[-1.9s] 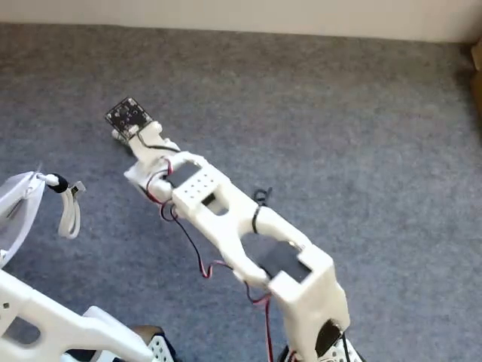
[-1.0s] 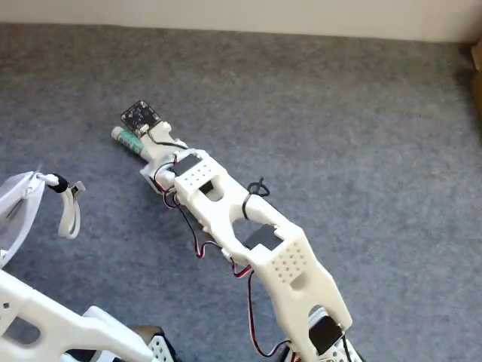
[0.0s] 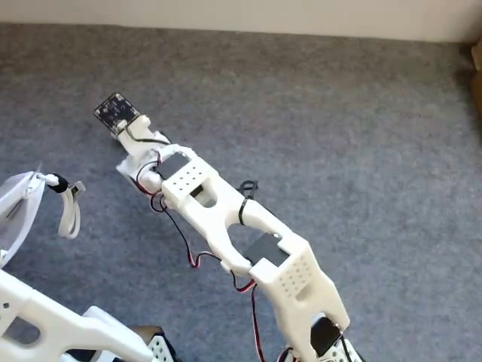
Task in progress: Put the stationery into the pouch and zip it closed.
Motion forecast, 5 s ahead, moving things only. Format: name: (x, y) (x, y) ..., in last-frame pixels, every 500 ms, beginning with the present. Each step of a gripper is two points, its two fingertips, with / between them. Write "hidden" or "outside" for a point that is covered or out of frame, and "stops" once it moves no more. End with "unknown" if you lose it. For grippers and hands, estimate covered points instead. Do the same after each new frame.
green and white glue stick: (133, 145) (133, 146) (139, 152) hidden hidden hidden hidden hidden (268, 246) stops
translucent zipper pouch: (9, 213) (9, 213) (10, 212) (12, 210) (15, 207) (20, 204) stops
right gripper: (131, 156)/(145, 142) (135, 159)/(147, 148) (144, 166)/(154, 157) (174, 178)/(185, 169) (211, 192)/(223, 184) (245, 211)/(258, 204) (255, 225)/(268, 218) (258, 238)/(271, 230) (259, 245)/(273, 238) stops

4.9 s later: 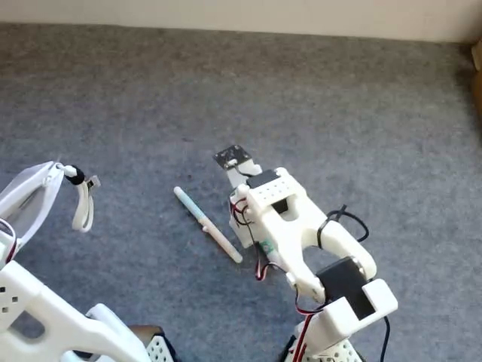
green and white glue stick: (267, 247) (267, 246) (265, 243) (267, 250) (270, 256) hidden hidden (175, 158) (162, 142) (145, 152) (130, 170)
translucent zipper pouch: (21, 204) (21, 204) (21, 204) (21, 204) (21, 204) (65, 190) (92, 183) stops
right gripper: (258, 248)/(276, 238) (257, 247)/(275, 237) (257, 243)/(270, 235) (259, 249)/(272, 242) (261, 256)/(274, 248) (251, 242)/(266, 234) (223, 214)/(241, 204) (169, 164)/(192, 152) (144, 136)/(168, 123) (127, 146)/(150, 132) (111, 165)/(133, 151)

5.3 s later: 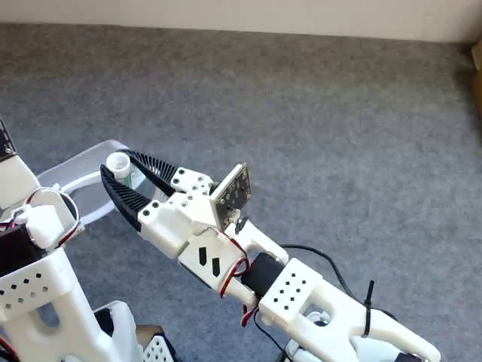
green and white glue stick: (122, 171) (102, 157) (104, 179) (106, 201) hidden hidden hidden hidden hidden hidden hidden
right gripper: (102, 166)/(123, 150) (84, 152)/(104, 137) (90, 179)/(107, 163) (97, 206)/(110, 189) (103, 207)/(118, 184) (108, 201)/(128, 173) (135, 146)/(151, 131) (157, 163)/(174, 149) (183, 205)/(200, 193) (187, 220)/(206, 209) (186, 227)/(205, 213)

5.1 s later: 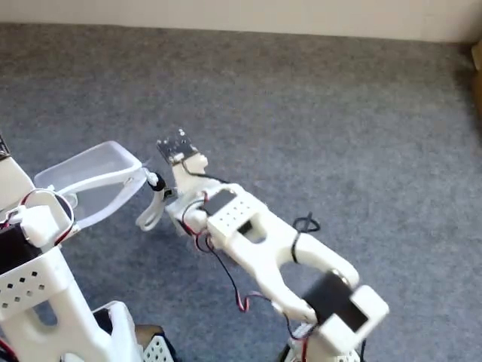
pastel blue and pink pen: hidden hidden (214, 232) (229, 244) (242, 252) (241, 251) (236, 249) (225, 241) (217, 224) (202, 219) (188, 215)
right gripper: (186, 228)/(205, 214) (194, 229)/(211, 216) (204, 232)/(218, 219) (218, 238)/(228, 229) (228, 242)/(236, 235) (227, 241)/(234, 235) (223, 237)/(230, 232) (212, 226)/(220, 221) (203, 210)/(213, 205) (191, 204)/(203, 198) (179, 197)/(193, 191)

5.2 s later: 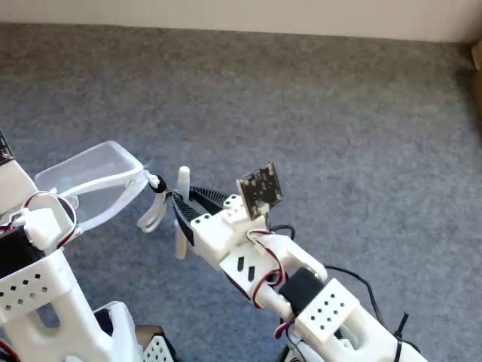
pastel blue and pink pen: (182, 213) (176, 212) (177, 213) (167, 211) (139, 204) (121, 196) (97, 190) (82, 189) stops
right gripper: (174, 194)/(189, 189) (171, 200)/(187, 191) (178, 206)/(191, 194) (171, 207)/(182, 193) (140, 199)/(152, 186) (120, 192)/(131, 180) (108, 192)/(124, 171) (112, 191)/(133, 163) (124, 190)/(144, 162) (139, 195)/(156, 171) (153, 205)/(170, 184)

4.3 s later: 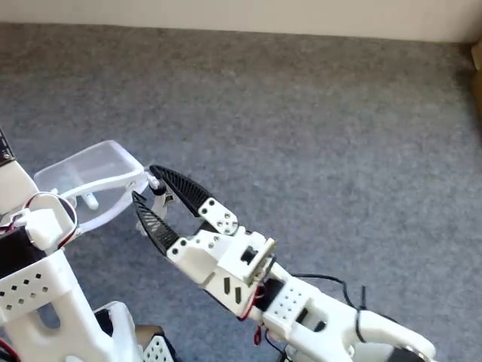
pastel blue and pink pen: (80, 189) (81, 188) (83, 187) (84, 186) (85, 185) (86, 185) stops
right gripper: (133, 192)/(151, 167) (147, 201)/(164, 179) (161, 211)/(178, 191) (175, 221)/(191, 203) (157, 213)/(173, 194) (149, 202)/(164, 183) (153, 187)/(170, 170) (146, 182)/(162, 163) (143, 181)/(158, 162) (146, 185)/(158, 172) (145, 186)/(154, 176)

